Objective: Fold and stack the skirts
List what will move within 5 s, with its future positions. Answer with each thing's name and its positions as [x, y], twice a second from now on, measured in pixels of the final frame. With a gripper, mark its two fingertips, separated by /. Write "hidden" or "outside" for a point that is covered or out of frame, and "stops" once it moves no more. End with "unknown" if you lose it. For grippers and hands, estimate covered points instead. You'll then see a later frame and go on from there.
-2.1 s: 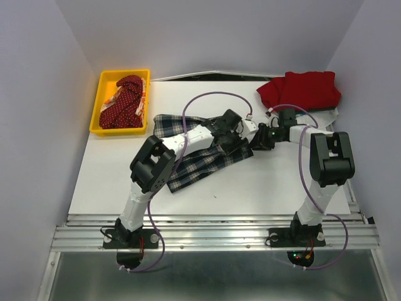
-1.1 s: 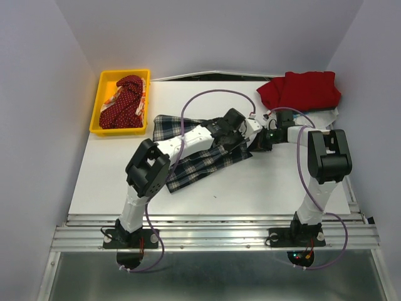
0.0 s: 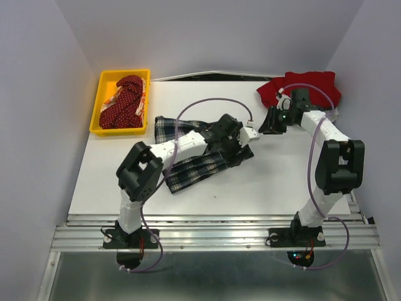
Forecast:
dark plaid skirt: [199, 151] [200, 152] [202, 147] [202, 137] [201, 133] [201, 134] [201, 134] [201, 133] stops
robot's left gripper: [233, 152]/[240, 164] [192, 126]/[202, 133] [185, 146]/[194, 149] [195, 109]/[205, 115] [179, 127]/[189, 137] [203, 160]/[208, 179] [202, 152]/[209, 171] [197, 150]/[205, 169] [203, 157]/[210, 177] [205, 161]/[211, 179] [207, 159]/[214, 174]
robot's right gripper: [258, 132]/[263, 134] [220, 119]/[228, 118] [231, 148]/[238, 146] [212, 172]/[219, 168] [225, 157]/[232, 154] [227, 170]/[235, 167] [234, 165]/[248, 165] [226, 169]/[232, 173] [226, 163]/[226, 163] [225, 161]/[225, 161] [223, 157]/[223, 158]

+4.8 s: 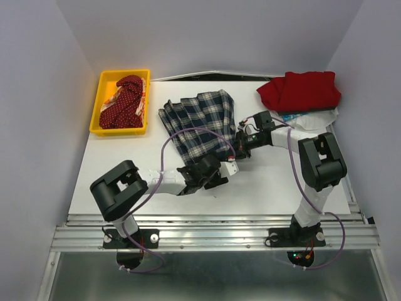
dark plaid skirt: [201, 129] [201, 131] [202, 133] [203, 144] [208, 158] [211, 166] [210, 168] [208, 170] [209, 167] [209, 166] [209, 164]
robot's left gripper: [206, 159]/[213, 176] [211, 164]/[212, 167] [209, 167]/[209, 167] [208, 181]/[208, 181] [209, 197]/[209, 198] [215, 168]/[215, 169] [202, 157]/[202, 158] [199, 162]/[199, 162] [202, 151]/[204, 155] [190, 110]/[200, 121] [199, 153]/[203, 156]
robot's right gripper: [223, 158]/[224, 158] [223, 155]/[223, 156] [222, 151]/[227, 158] [242, 124]/[251, 124] [208, 126]/[214, 125] [206, 157]/[207, 157] [205, 165]/[206, 164] [207, 150]/[216, 147] [238, 130]/[248, 129] [239, 121]/[243, 119] [222, 161]/[224, 160]

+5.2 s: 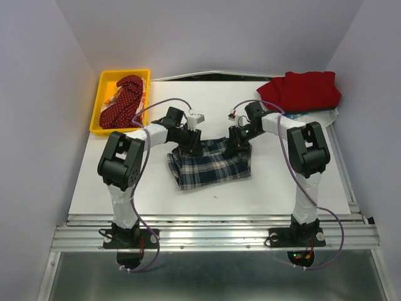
dark plaid skirt: [209, 163] [210, 156] [211, 149] [211, 144] [210, 143] [210, 141] [209, 140] [206, 143] [203, 149] [212, 137] [247, 97]
robot's left gripper: [198, 152]/[202, 154] [181, 105]/[197, 116] [164, 132]/[182, 136] [206, 142]/[217, 158] [220, 156]/[221, 173] [221, 156]/[221, 157] [221, 157]/[221, 157] [222, 154]/[222, 155] [222, 158]/[222, 159] [215, 128]/[223, 148] [178, 121]/[192, 138]
robot's right gripper: [226, 155]/[228, 155] [230, 118]/[245, 114] [245, 141]/[263, 144] [241, 152]/[257, 159] [239, 155]/[253, 164] [236, 155]/[248, 164] [229, 149]/[239, 156] [220, 147]/[227, 154] [216, 149]/[218, 152] [223, 129]/[224, 128] [259, 92]/[261, 92]

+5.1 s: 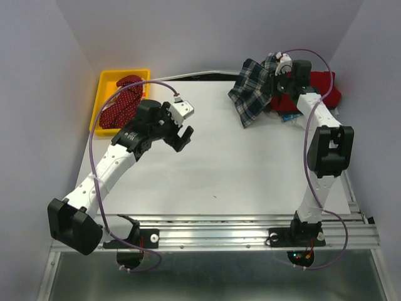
dark plaid skirt: [254, 88] [275, 73] [298, 58] [300, 70] [300, 79] [301, 80] stops
robot's left gripper: [177, 124]/[191, 140] [174, 124]/[188, 141] [174, 127]/[188, 143] [174, 129]/[188, 145] [174, 128]/[187, 144] [175, 127]/[188, 143] [175, 129]/[189, 144] [173, 118]/[188, 134] [170, 124]/[185, 137] [157, 115]/[175, 123] [145, 123]/[165, 132]
robot's right gripper: [260, 89]/[263, 88] [276, 67]/[279, 67] [306, 56]/[308, 56] [315, 70]/[317, 70] [312, 84]/[326, 89] [329, 76]/[348, 83] [312, 63]/[326, 64] [293, 78]/[309, 79] [298, 78]/[313, 81] [312, 57]/[333, 57] [283, 136]/[300, 137]

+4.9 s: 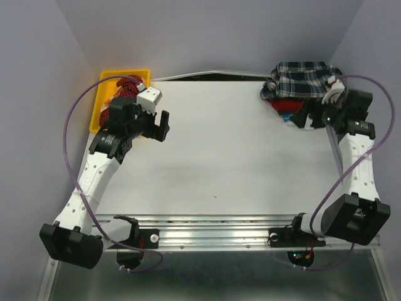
red polka-dot skirt: [123, 104] [123, 104] [123, 104] [123, 104] [121, 90] [143, 95] [197, 154] [207, 180] [204, 187] [204, 187] [207, 184]
robot's left gripper: [149, 118]/[169, 127] [111, 114]/[133, 117] [119, 93]/[130, 95] [123, 106]/[131, 108] [120, 87]/[120, 87] [125, 51]/[125, 51] [191, 139]/[191, 139] [195, 180]/[195, 186] [218, 160]/[220, 175] [226, 176]/[228, 190] [228, 164]/[228, 164]
robot's right gripper: [290, 117]/[308, 116] [278, 141]/[296, 141] [277, 139]/[294, 140] [277, 138]/[294, 140] [277, 138]/[293, 140] [277, 133]/[293, 135] [276, 135]/[291, 136] [270, 143]/[285, 143] [266, 158]/[279, 160] [266, 165]/[276, 168] [265, 165]/[274, 167]

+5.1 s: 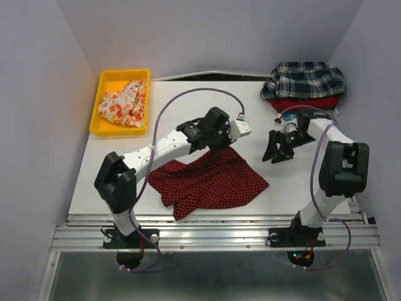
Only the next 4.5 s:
red polka-dot skirt: [207, 183] [206, 174] [205, 163] [206, 125] [212, 126] [220, 117] [221, 80] [213, 113] [203, 147] [201, 150]
robot's left gripper: [224, 147]/[224, 147] [219, 135]/[219, 135] [211, 122]/[211, 122] [182, 81]/[182, 81] [180, 103]/[180, 103] [183, 95]/[183, 95] [176, 47]/[176, 47] [169, 130]/[169, 130] [158, 161]/[159, 173] [154, 154]/[158, 163]
robot's right gripper: [262, 161]/[271, 163] [245, 162]/[252, 161] [251, 168]/[252, 168] [261, 104]/[262, 104] [273, 101]/[273, 101] [270, 86]/[270, 86] [270, 37]/[270, 36] [251, 135]/[251, 135] [255, 173]/[261, 152] [247, 158]/[254, 144]

